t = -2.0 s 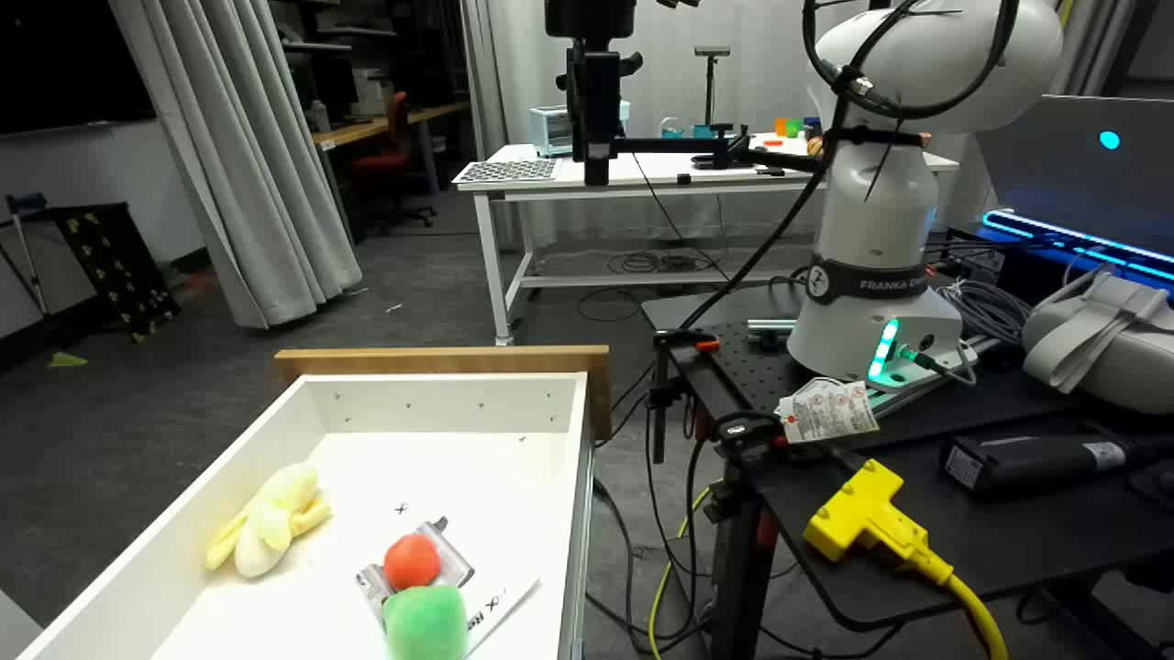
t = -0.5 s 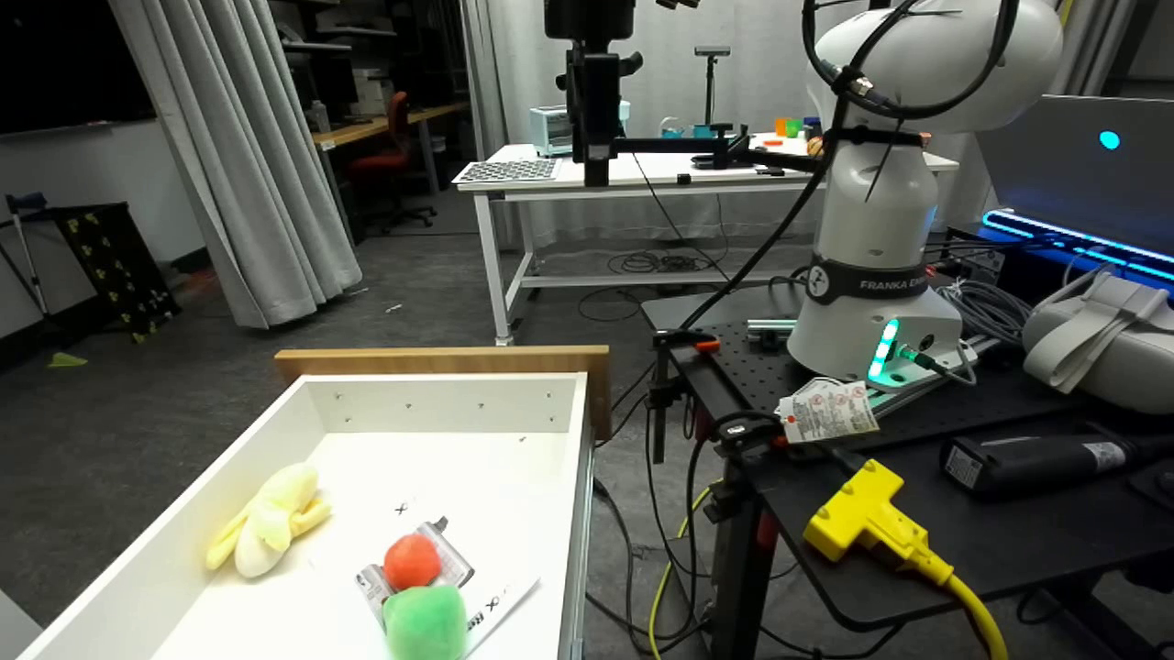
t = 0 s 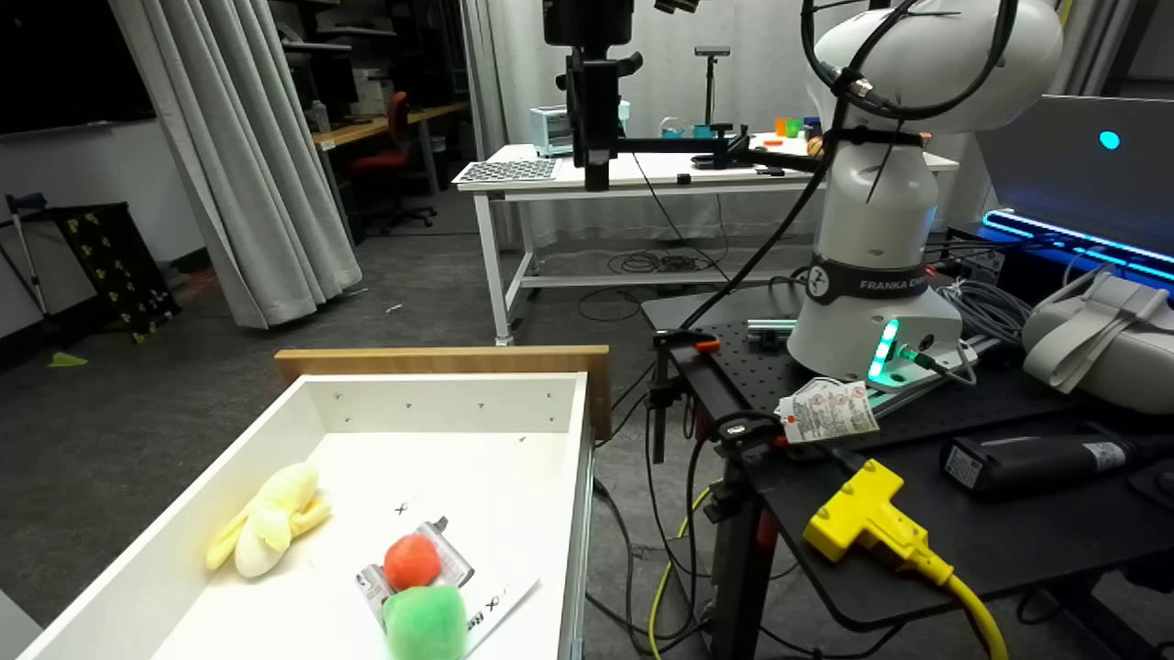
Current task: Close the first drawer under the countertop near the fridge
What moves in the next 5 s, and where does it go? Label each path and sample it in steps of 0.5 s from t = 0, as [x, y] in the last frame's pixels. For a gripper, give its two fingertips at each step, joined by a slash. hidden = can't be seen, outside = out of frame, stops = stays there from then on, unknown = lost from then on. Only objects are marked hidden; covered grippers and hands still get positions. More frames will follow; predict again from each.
white drawer with wooden front: [382, 504] [382, 504] [382, 504] [382, 504] [382, 504] [382, 504] [382, 504] [382, 504] [382, 504] [380, 506] [356, 550]
yellow plush banana: [270, 521] [270, 521] [270, 521] [270, 521] [270, 521] [270, 521] [270, 521] [270, 521] [270, 521] [268, 522] [229, 573]
red plush ball: [411, 563] [411, 563] [411, 563] [411, 563] [411, 563] [411, 563] [411, 563] [411, 563] [411, 563] [411, 564] [385, 627]
black robot gripper: [596, 189]/[591, 167] [572, 217]/[569, 191] [556, 233]/[554, 204] [546, 245]/[545, 215] [515, 270]/[518, 237] [486, 294]/[493, 259] [481, 304]/[489, 269] [443, 327]/[455, 290] [407, 358]/[420, 317] [386, 370]/[402, 342] [362, 398]/[382, 371]

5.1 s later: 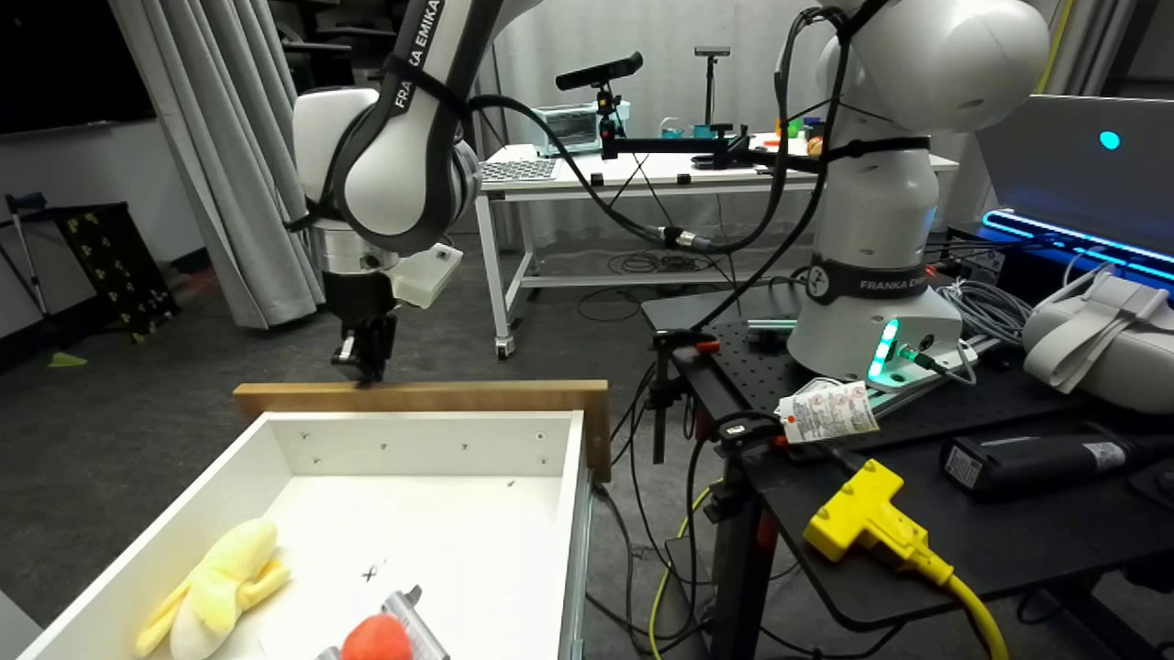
white drawer with wooden front: [349, 565] [327, 599] [306, 633] hidden hidden hidden hidden hidden hidden hidden hidden
black robot gripper: [356, 407]/[376, 379] [297, 502]/[323, 471] [239, 596]/[269, 563] [146, 646]/[205, 637] [78, 658]/[157, 658] [98, 658]/[162, 658] [151, 537]/[193, 526] [207, 354]/[229, 325] [238, 227]/[255, 207] [303, 183]/[297, 175] [349, 175]/[327, 170]

